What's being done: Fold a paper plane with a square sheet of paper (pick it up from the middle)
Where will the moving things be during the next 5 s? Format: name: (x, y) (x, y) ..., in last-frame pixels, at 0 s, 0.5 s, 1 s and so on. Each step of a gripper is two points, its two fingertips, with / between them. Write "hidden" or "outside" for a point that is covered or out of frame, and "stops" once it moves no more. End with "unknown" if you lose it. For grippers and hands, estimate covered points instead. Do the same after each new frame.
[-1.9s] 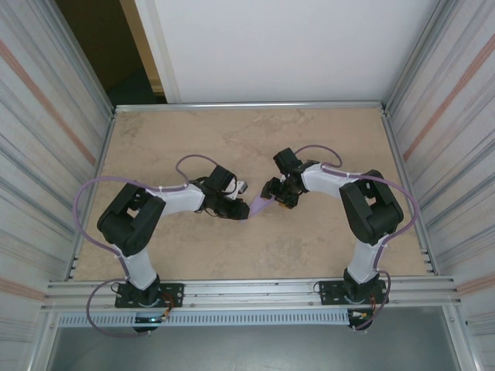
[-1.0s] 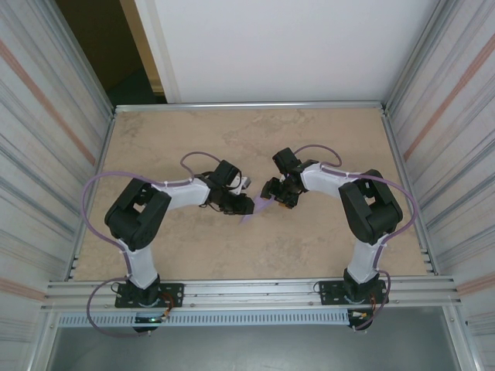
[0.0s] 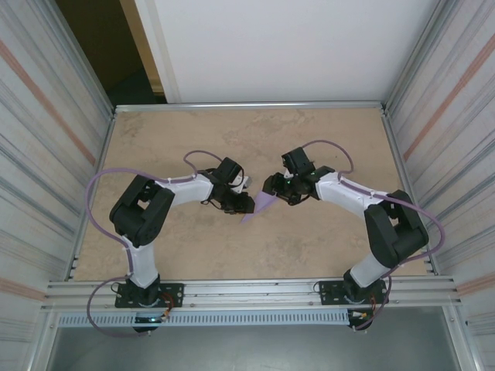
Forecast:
robot's left gripper: (248, 213)/(253, 213) (248, 213)/(253, 213) (248, 213)/(253, 213) (248, 213)/(252, 213) (245, 203)/(250, 202) (257, 212)/(257, 212) (257, 209)/(257, 209) (256, 211)/(256, 211) (252, 216)/(252, 216) (243, 224)/(243, 224) (235, 225)/(235, 225)
robot's right gripper: (266, 190)/(277, 195) (259, 197)/(263, 199) (261, 199)/(265, 201) (262, 200)/(265, 201) (262, 200)/(265, 201) (263, 200)/(265, 201) (263, 200)/(265, 201) (263, 200)/(264, 201) (262, 200)/(263, 201) stops

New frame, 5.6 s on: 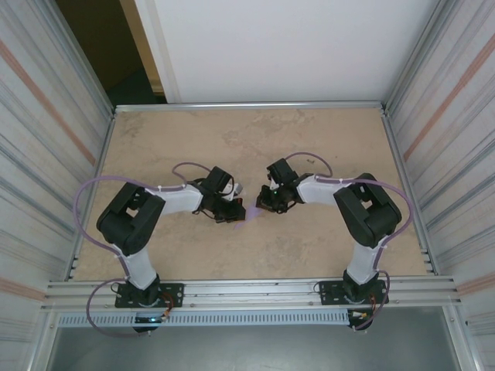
purple paper plane: (257, 208) (258, 208) (258, 208) (259, 207) (261, 206) (260, 206) (260, 206) (260, 206) (261, 206) (254, 202) (244, 203)
robot's left gripper: (245, 219)/(245, 219) (245, 220)/(245, 220) (245, 220)/(245, 220) (245, 221)/(245, 221) (244, 217)/(248, 216) (208, 184)/(223, 179) (192, 189)/(211, 183) (192, 190)/(212, 184) (192, 191)/(213, 184) (186, 192)/(205, 182) (188, 193)/(204, 181)
robot's right gripper: (258, 205)/(260, 206) (250, 202)/(251, 203) (254, 207)/(255, 207) (275, 195)/(276, 195) (292, 183)/(296, 185) (260, 198)/(278, 206) (249, 202)/(267, 212) (255, 207)/(269, 216) (262, 211)/(268, 215) (260, 198)/(260, 198) (240, 190)/(240, 190)

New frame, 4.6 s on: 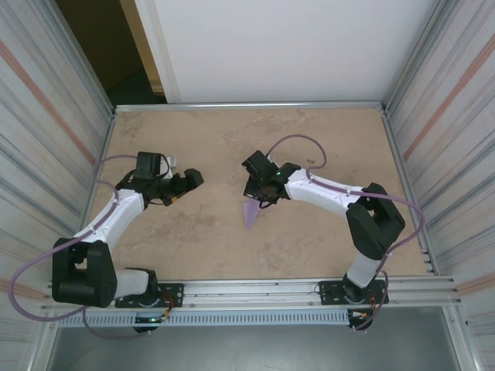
purple paper plane: (253, 201) (242, 203) (237, 204) (239, 203) (241, 201) (242, 199) (240, 201) (237, 202) (237, 202) (237, 202) (241, 201)
robot's left gripper: (184, 193)/(203, 182) (189, 194)/(204, 182) (203, 207)/(215, 198) (222, 207)/(228, 203) (229, 199)/(230, 199) (226, 197)/(226, 197) stops
robot's right gripper: (255, 192)/(255, 192) (239, 192)/(239, 192) (247, 201)/(248, 201) (249, 202)/(249, 202) (250, 202)/(250, 202) (256, 198)/(256, 198) (256, 199)/(263, 201) (236, 208)/(248, 208) (224, 211)/(237, 211) (234, 211)/(242, 211) (236, 212)/(242, 212)

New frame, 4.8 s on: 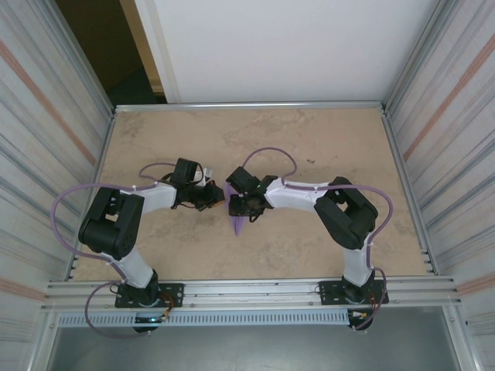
purple paper plane: (237, 202) (247, 200) (265, 180) (266, 165) (264, 163) (263, 161) (262, 158) (263, 159) stops
robot's left gripper: (225, 200)/(226, 199) (210, 197)/(218, 191) (192, 200)/(209, 189) (191, 202)/(208, 191) (191, 203)/(209, 192) (192, 204)/(210, 193) (192, 205)/(210, 193) (191, 202)/(209, 190) (165, 176)/(187, 165) (134, 186)/(161, 178) (141, 179)/(167, 176)
robot's right gripper: (234, 211)/(242, 211) (248, 210)/(250, 210) (266, 189)/(267, 189) (266, 173)/(270, 173) (263, 176)/(271, 175) (261, 175)/(271, 174) (261, 169)/(271, 168) (261, 164)/(273, 163) (297, 147)/(324, 152) (360, 175)/(386, 190) (343, 175)/(369, 182)

